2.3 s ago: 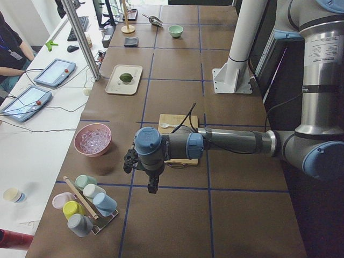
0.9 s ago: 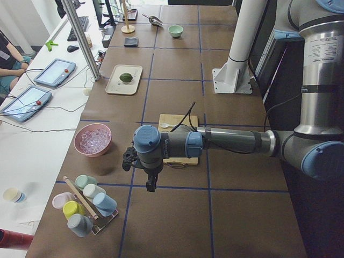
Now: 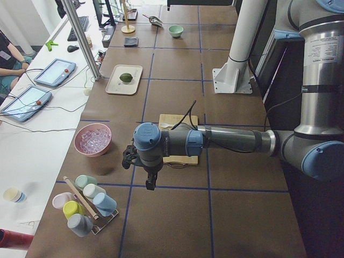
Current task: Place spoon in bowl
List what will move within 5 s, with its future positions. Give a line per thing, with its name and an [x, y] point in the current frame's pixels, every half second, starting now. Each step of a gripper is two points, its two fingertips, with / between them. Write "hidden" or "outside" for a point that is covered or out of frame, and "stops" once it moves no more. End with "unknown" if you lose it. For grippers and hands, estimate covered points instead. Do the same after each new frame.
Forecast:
green bowl: [176, 31] [176, 31] [176, 31] [176, 31] [171, 28] [167, 30] [168, 53] [171, 69] [172, 74] stops
robot's left gripper: [154, 186]/[158, 166] [154, 186]/[158, 167] [154, 187]/[158, 167] [153, 186]/[158, 167] [153, 187]/[158, 167] [154, 187]/[158, 168] [154, 188]/[158, 168] [154, 187]/[158, 167] [154, 188]/[158, 168] [154, 188]/[159, 168] [149, 172]/[156, 153]
robot's right gripper: [169, 11]/[170, 8] [174, 24]/[175, 20] [176, 30]/[177, 26] [176, 30]/[177, 28] [175, 24]/[175, 24] [169, 28]/[169, 28] [170, 52]/[170, 52] [173, 67]/[173, 67] [175, 70]/[175, 70] [175, 71]/[175, 69] [168, 63]/[169, 59]

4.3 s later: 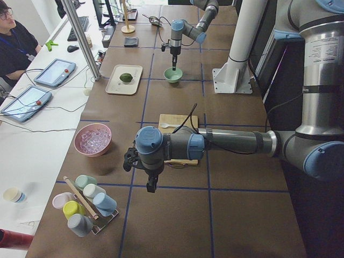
robot's left gripper: [154, 188]/[159, 168] [152, 183]/[157, 164] [150, 154]/[157, 137] [162, 126]/[166, 112] [167, 122]/[169, 110] [164, 128]/[166, 117] [166, 130]/[168, 119] [170, 130]/[171, 119] [170, 130]/[172, 122] [172, 131]/[173, 125] [174, 127]/[174, 125]
robot's right gripper: [175, 71]/[175, 70] [172, 68]/[172, 65] [163, 57]/[164, 51] [157, 39]/[157, 33] [157, 34]/[156, 27] [160, 26]/[160, 20] [163, 18]/[162, 13] stops

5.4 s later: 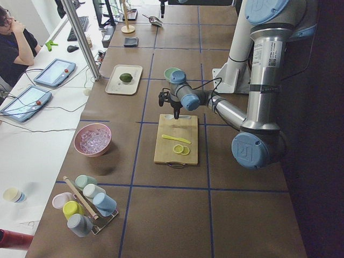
white spoon: [177, 117] [179, 99] [180, 81] [181, 66] [180, 69] [179, 72] [177, 75] stops
robot's left gripper: [176, 120]/[177, 118] [177, 89]/[177, 87] [182, 71]/[182, 69] [182, 68]/[182, 67] [180, 70]/[180, 69] [179, 72]/[179, 66] [174, 72]/[174, 63] [162, 82]/[164, 72] [147, 110]/[152, 98] [136, 156]/[143, 140] [133, 187]/[141, 168]
robot's right gripper: [163, 19]/[162, 14] [163, 15]/[162, 11] [166, 12]/[165, 8] [166, 12]/[165, 8] [166, 12]/[165, 8] [166, 12]/[165, 8] [167, 11]/[166, 7] [168, 5]/[167, 2] [169, 4]/[169, 1] stops

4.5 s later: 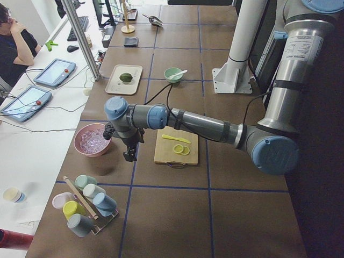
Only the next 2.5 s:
robot's left gripper: [136, 160]/[143, 143] [134, 188]/[141, 169] [142, 194]/[148, 174] [147, 196]/[153, 176] stops

